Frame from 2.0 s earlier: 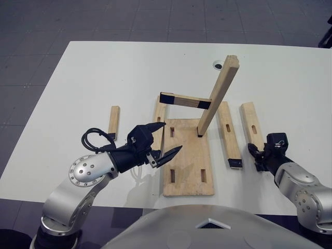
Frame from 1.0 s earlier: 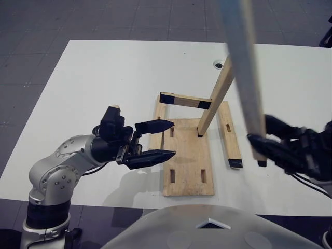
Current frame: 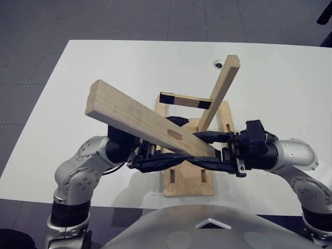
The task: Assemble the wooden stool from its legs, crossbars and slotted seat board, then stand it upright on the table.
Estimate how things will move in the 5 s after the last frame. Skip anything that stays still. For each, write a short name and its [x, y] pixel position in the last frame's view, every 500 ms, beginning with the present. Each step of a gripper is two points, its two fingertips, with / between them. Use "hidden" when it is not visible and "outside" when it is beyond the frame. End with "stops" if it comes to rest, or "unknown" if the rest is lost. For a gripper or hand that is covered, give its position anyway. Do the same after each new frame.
wooden stool leg: [151, 122] [141, 124] [139, 124] [137, 122] [137, 122] [139, 126] [133, 108] [134, 100] [140, 100] [143, 100] [141, 103]
left gripper: [189, 121]/[189, 156] [192, 129]/[192, 168] [190, 129]/[190, 156] [187, 130]/[187, 155] [184, 132]/[183, 155] [178, 133]/[178, 153] [164, 114]/[166, 131] [159, 107]/[160, 122] [163, 106]/[164, 119] [165, 104]/[165, 117] [164, 110]/[164, 123]
right gripper: [186, 158]/[192, 134] [180, 161]/[187, 135] [178, 161]/[184, 136] [176, 162]/[182, 138] [176, 166]/[181, 139] [182, 176]/[182, 141] [191, 181]/[191, 142] [195, 189]/[194, 149] [194, 191]/[193, 151] [194, 190]/[193, 150] [193, 187]/[193, 148]

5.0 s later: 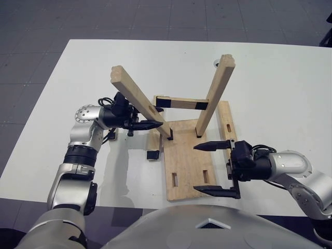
slotted wooden seat board: [189, 159] [193, 155] [193, 156] [190, 165] [191, 167] [193, 166] stops
wooden stool leg: [214, 97] [219, 94] [223, 96] [221, 107] [223, 112] [224, 112] [223, 112] [223, 110] [224, 110] [226, 111] [228, 111]
wooden crossbar with two taped ends: [182, 103] [188, 100] [190, 101] [187, 112] [188, 119] [189, 119] [188, 121] [188, 118] [190, 117] [191, 118] [192, 119]
wooden stool leg: [141, 103] [145, 102] [149, 101] [153, 105] [155, 108] [155, 109] [153, 111] [153, 112] [155, 112] stops
left gripper: [164, 110]/[163, 123] [167, 108]/[167, 120] [170, 109]/[170, 122] [169, 114]/[170, 127] [171, 117]/[171, 130] [171, 118]/[173, 130] [170, 119]/[171, 132] [170, 121]/[172, 134] [172, 120]/[173, 134] stops
right gripper: [193, 187]/[193, 148] [193, 186]/[193, 146] [193, 186]/[193, 146] [192, 185]/[193, 146] [191, 185]/[193, 145] [190, 182]/[193, 143] [187, 176]/[193, 138] [173, 156]/[190, 127] [167, 148]/[190, 112] [172, 133]/[194, 105] [179, 116]/[198, 101]

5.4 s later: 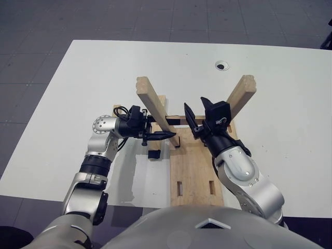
slotted wooden seat board: [195, 165] [203, 160] [206, 160] [206, 160] [206, 160] [206, 160] [205, 159] stops
wooden stool leg: [229, 112] [236, 104] [243, 105] [246, 106] [246, 106] [243, 104] [241, 103] [245, 107] [245, 107] [234, 101] [239, 104]
wooden crossbar with two taped ends: [193, 120] [200, 114] [207, 114] [210, 114] [210, 114] [207, 114] [204, 113] [209, 115] [209, 115] [198, 112] [203, 114]
wooden stool leg: [158, 113] [168, 107] [173, 106] [175, 105] [175, 105] [172, 106] [169, 106] [175, 105] [175, 105] [163, 106] [167, 107]
left gripper: [174, 120]/[176, 134] [182, 116]/[185, 129] [187, 115]/[190, 128] [189, 115]/[191, 128] [189, 115]/[191, 128] [187, 115]/[189, 128] [185, 115]/[187, 128] [188, 115]/[190, 128] [188, 115]/[190, 128] [181, 115]/[182, 128] [184, 116]/[185, 130]
right gripper: [185, 103]/[201, 97] [184, 102]/[200, 94] [198, 91]/[215, 83] [263, 44]/[289, 38] outside outside [242, 100]/[262, 96] [303, 97]/[326, 99] [251, 102]/[270, 100] [241, 99]/[260, 97] [280, 80]/[298, 80]

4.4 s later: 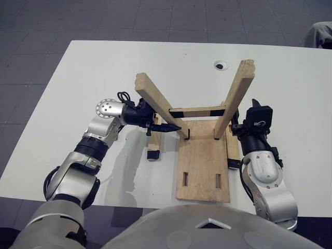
slotted wooden seat board: [203, 159] [203, 160] [206, 167] stops
wooden stool leg: [234, 100] [237, 102] [248, 113] [247, 114] [246, 114] [246, 114] [246, 114] [246, 114] [247, 114] [247, 114] [251, 115]
wooden crossbar with two taped ends: [197, 112] [200, 113] [212, 120] [210, 121] [209, 122] [209, 122] [209, 122] [209, 122] [210, 122] [210, 122] [213, 123]
wooden stool leg: [162, 106] [165, 106] [177, 109] [175, 111] [174, 113] [174, 113] [174, 113] [174, 113] [174, 113] [175, 113] [179, 113]
left gripper: [181, 115]/[182, 128] [182, 115]/[184, 129] [190, 120]/[192, 133] [180, 115]/[184, 135] [161, 93]/[171, 121] [118, 23]/[146, 57] outside outside outside outside outside
right gripper: [234, 102]/[253, 99] [269, 89]/[290, 88] [325, 47]/[331, 50] [322, 44]/[331, 47] [320, 45]/[331, 48] [313, 54]/[329, 56] [292, 61]/[314, 63] [291, 62]/[313, 64] [290, 63]/[312, 66] [289, 64]/[311, 67] [294, 76]/[316, 76]

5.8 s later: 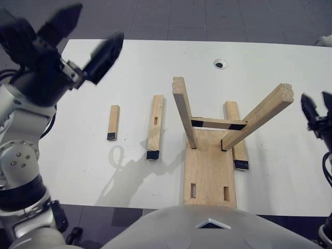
slotted wooden seat board: [210, 170] [210, 170] [210, 170] [209, 167] [204, 156] [200, 145] [197, 138] stops
wooden stool leg: [256, 117] [256, 117] [256, 117] [255, 115] [249, 104] [243, 93] [237, 85] [230, 82] [224, 79] [222, 77] [222, 77]
wooden crossbar with two taped ends: [218, 123] [218, 123] [218, 123] [218, 121] [214, 109] [210, 97] [206, 89] [201, 90] [195, 90] stops
wooden stool leg: [185, 113] [185, 113] [185, 113] [184, 110] [183, 97] [181, 84] [178, 78] [172, 82] [165, 86] [163, 88] [163, 88]
left gripper: [81, 4]/[123, 32] [149, 148]/[150, 184] [193, 154]/[197, 189] [192, 155]/[195, 189] [188, 137]/[191, 169] [183, 118]/[188, 148] [169, 106]/[179, 132] [140, 104]/[161, 122] [111, 102]/[143, 112] [95, 113]/[130, 115] [100, 126]/[127, 126]
right gripper: [303, 94]/[323, 92] [245, 177]/[249, 158] [218, 197]/[219, 168] [224, 191]/[224, 163] [219, 178]/[220, 151] [214, 165]/[216, 139] [212, 156]/[217, 131] [216, 152]/[226, 126] [219, 148]/[235, 122] [216, 148]/[235, 122] [213, 149]/[233, 121]

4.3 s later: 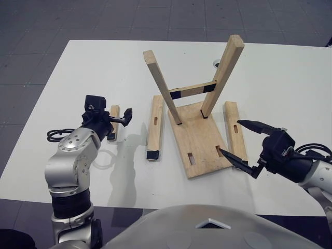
wooden crossbar with one taped end: [114, 123] [114, 123] [115, 123] [112, 105] [97, 66] [117, 53] [158, 70] [167, 79] [166, 83] [171, 82] [184, 95]
left gripper: [95, 104]/[131, 108] [94, 126]/[128, 127] [107, 126]/[127, 126] [105, 113]/[121, 112] [91, 84]/[106, 84] [106, 78]/[126, 82] [137, 97]/[158, 102] [147, 99]/[165, 105] [143, 96]/[161, 103] [129, 82]/[153, 93] [141, 88]/[162, 99]
right gripper: [218, 148]/[237, 121] [213, 149]/[232, 122] [214, 147]/[234, 119] [217, 135]/[241, 107] [213, 110]/[241, 86] [162, 92]/[190, 64] [132, 85]/[160, 56] [134, 77]/[148, 62] [142, 72]/[147, 66] [156, 69]/[161, 63] [170, 86]/[174, 80]

